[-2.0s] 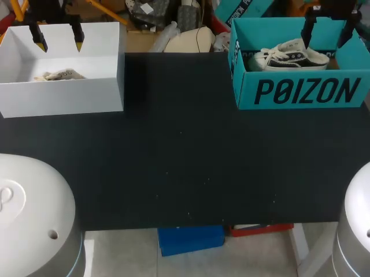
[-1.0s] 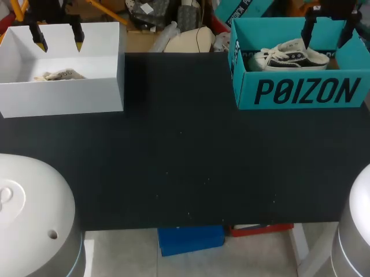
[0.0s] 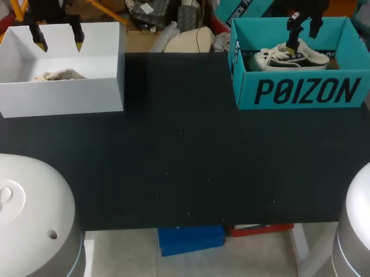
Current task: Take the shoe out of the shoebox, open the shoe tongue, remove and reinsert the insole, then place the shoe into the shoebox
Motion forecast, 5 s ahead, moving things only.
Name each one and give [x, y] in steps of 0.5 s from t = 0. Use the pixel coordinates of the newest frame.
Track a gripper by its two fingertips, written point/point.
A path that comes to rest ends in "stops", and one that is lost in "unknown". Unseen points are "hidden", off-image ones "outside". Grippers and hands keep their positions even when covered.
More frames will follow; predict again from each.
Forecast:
robot's right gripper: [293, 54]/[310, 39] [298, 58]/[302, 37] [298, 58]/[303, 37] [298, 58]/[303, 37] [296, 55]/[300, 33] [292, 53]/[293, 34] [302, 53]/[302, 42] [296, 61]/[296, 51] [295, 68]/[295, 62] [292, 73]/[292, 67] [294, 65]/[294, 65]

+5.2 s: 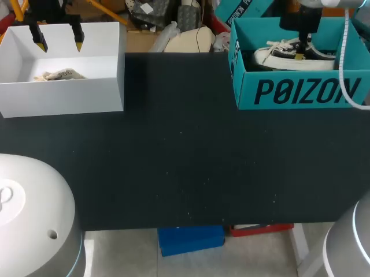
black and white canvas shoe: [295, 57] [312, 28] [302, 2] [263, 33] [224, 64] [191, 96] [182, 125] [182, 138] [183, 141] stops
robot's right gripper: [298, 59]/[298, 58] [315, 29]/[315, 29] outside [249, 5]/[250, 4] [204, 65]/[204, 64] [195, 100]/[195, 100] [187, 127]/[187, 127] [187, 143]/[187, 142] [186, 147]/[185, 135] [197, 139]/[189, 113] [221, 133]/[209, 107]

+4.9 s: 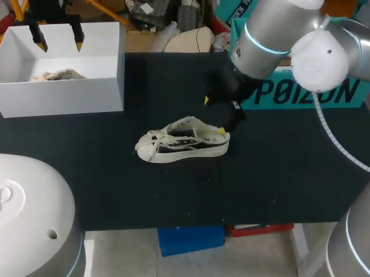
robot's left gripper: [47, 50]/[77, 50] [47, 50]/[77, 50] [47, 50]/[77, 50] [47, 50]/[77, 50] [47, 50]/[77, 50] [47, 50]/[77, 50] [47, 50]/[77, 50] [47, 50]/[77, 50] [47, 50]/[77, 50] [47, 50]/[77, 50] [58, 49]/[88, 51]
robot's right gripper: [219, 133]/[207, 107] [223, 134]/[212, 108] [221, 135]/[212, 108] [228, 141]/[224, 115] [229, 144]/[225, 121] [228, 147]/[225, 125] [224, 146]/[220, 124] [216, 149]/[213, 128] [213, 153]/[210, 133] stops

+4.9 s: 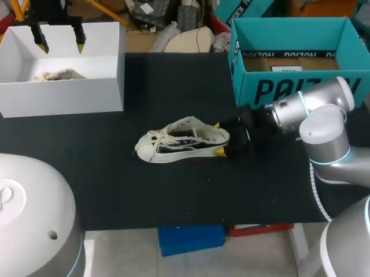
robot's left gripper: [49, 51]/[80, 51] [99, 53]/[130, 53] [110, 65]/[141, 64] [125, 68]/[156, 62] [146, 101]/[178, 98] [161, 114]/[191, 119] [170, 126]/[197, 132] [170, 132]/[196, 139] [172, 130]/[189, 136] [184, 134]/[185, 134] [183, 121]/[184, 121]

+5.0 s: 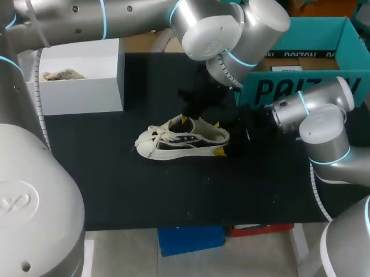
robot's left gripper: [183, 121]/[184, 121] [163, 119]/[164, 119] [151, 125]/[156, 126] [133, 113]/[160, 119] [122, 121]/[150, 128] [116, 127]/[144, 133] [120, 127]/[147, 134] [139, 103]/[155, 110] [173, 110]/[173, 110] [175, 111]/[175, 111] [185, 107]/[185, 107]

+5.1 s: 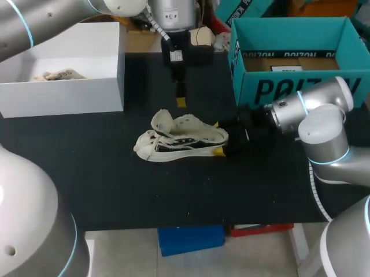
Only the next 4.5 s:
robot's left gripper: [184, 107]/[184, 107] [179, 109]/[179, 109] [179, 116]/[179, 116] [184, 126]/[184, 126] [192, 137]/[192, 137] [193, 147]/[193, 147] [195, 152]/[195, 152] [196, 153]/[196, 153] [194, 150]/[194, 154] [188, 148]/[189, 155]

